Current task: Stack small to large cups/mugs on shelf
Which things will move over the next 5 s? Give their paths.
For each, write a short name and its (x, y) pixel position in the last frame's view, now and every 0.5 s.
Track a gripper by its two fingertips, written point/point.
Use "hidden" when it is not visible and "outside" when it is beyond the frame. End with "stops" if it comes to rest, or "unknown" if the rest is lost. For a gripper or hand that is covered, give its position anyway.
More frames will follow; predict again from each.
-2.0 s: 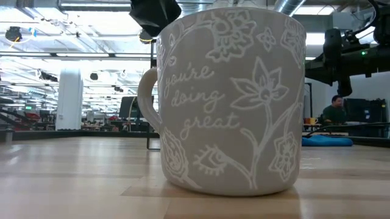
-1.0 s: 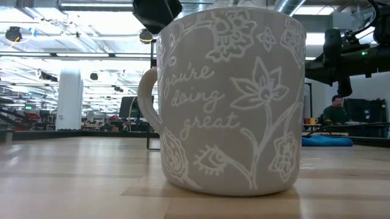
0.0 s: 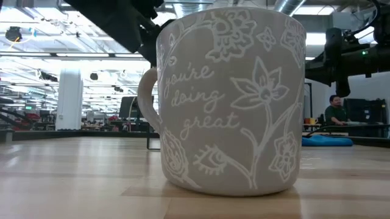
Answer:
beige floral mug: (228, 102) (231, 102) (232, 102) (233, 103) (235, 105) (236, 101) (234, 78) (235, 31) (248, 9) (245, 3) (222, 19)
robot's left gripper: (170, 76)/(134, 53) (176, 79)/(146, 60) (180, 97)/(150, 80) (175, 99)/(159, 91) (170, 96)/(165, 93) (171, 93)/(166, 90) (168, 78)/(164, 74) (177, 36)/(173, 32) outside outside (193, 16)/(193, 14)

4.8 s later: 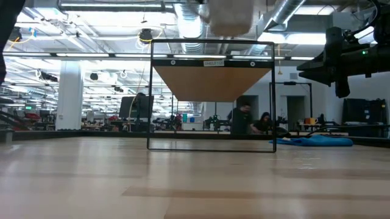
beige floral mug: (229, 9) (211, 34) (212, 49) (208, 59) (207, 59) stops
robot's left gripper: outside (190, 26)/(190, 24) (191, 44)/(191, 43) (188, 59)/(188, 57) (185, 61)/(185, 59) (181, 63)/(181, 61) (181, 63)/(181, 61) (181, 63)/(181, 61) (183, 64)/(183, 59) (183, 66)/(183, 57) (183, 63)/(183, 55)

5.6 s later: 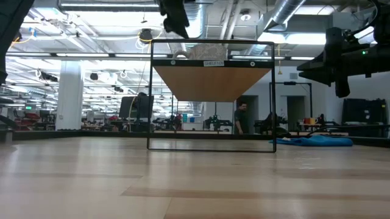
robot's left gripper: (187, 38)/(187, 27) outside outside outside outside outside (134, 23)/(125, 1) (120, 42)/(108, 22) (118, 43)/(106, 24) (117, 53)/(106, 33) (116, 59)/(105, 40)
robot's right gripper: (299, 68)/(301, 75) (299, 68)/(301, 75) (299, 68)/(301, 74) (299, 68)/(301, 74) (298, 67)/(300, 73) (298, 67)/(300, 73) (298, 67)/(300, 74) (298, 65)/(299, 72) (315, 20)/(313, 28) (350, 33)/(349, 42) outside/(389, 47)

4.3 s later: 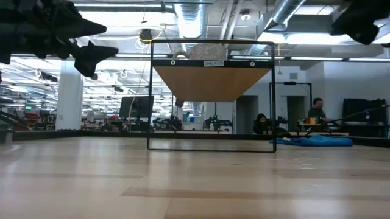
robot's left gripper: (118, 49)/(106, 29) (117, 54)/(106, 34) (115, 67)/(105, 50) (117, 71)/(111, 57) (117, 71)/(111, 57) (115, 77)/(109, 64) (115, 77)/(109, 64) (115, 77)/(109, 64) (115, 78)/(109, 65) (114, 81)/(108, 69) (114, 81)/(108, 69)
robot's right gripper: (332, 27)/(330, 35) (376, 38)/(376, 47) outside outside outside outside outside outside outside outside outside

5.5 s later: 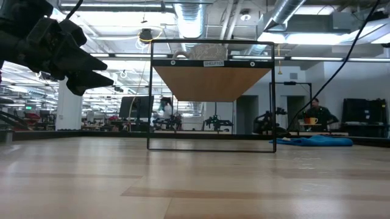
glossy black mug: hidden hidden hidden (389, 120) (389, 108) (376, 66) (348, 36) (316, 11) (264, 9) (225, 16) (220, 27)
robot's left gripper: (113, 82)/(106, 68) (113, 82)/(106, 68) (113, 82)/(106, 68) (112, 82)/(105, 67) (112, 82)/(105, 67) (112, 82)/(105, 67) (112, 83)/(106, 67) (114, 84)/(111, 70) (113, 84)/(110, 70) (112, 87)/(109, 74) (112, 89)/(107, 78)
robot's right gripper: outside outside outside outside outside outside (368, 40)/(370, 42) (328, 26)/(329, 28) (273, 18)/(275, 21) (239, 37)/(241, 39) (244, 43)/(247, 44)

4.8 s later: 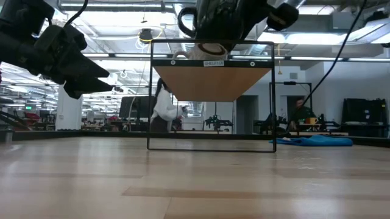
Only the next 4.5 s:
glossy black mug: (218, 24) (224, 31) (221, 30) (220, 34) (215, 39) (216, 39) (213, 39) (209, 39) stops
robot's left gripper: (112, 88)/(108, 75) (111, 89)/(107, 78) (111, 89)/(106, 78) (111, 89)/(106, 78) (109, 92)/(103, 81) (110, 91)/(103, 80) stops
robot's right gripper: (239, 39)/(241, 41) (247, 46)/(250, 47) (244, 45)/(247, 46) (244, 47)/(246, 49) (241, 54)/(243, 55) (237, 53)/(245, 56) (233, 52)/(242, 55) (229, 50)/(237, 53) stops

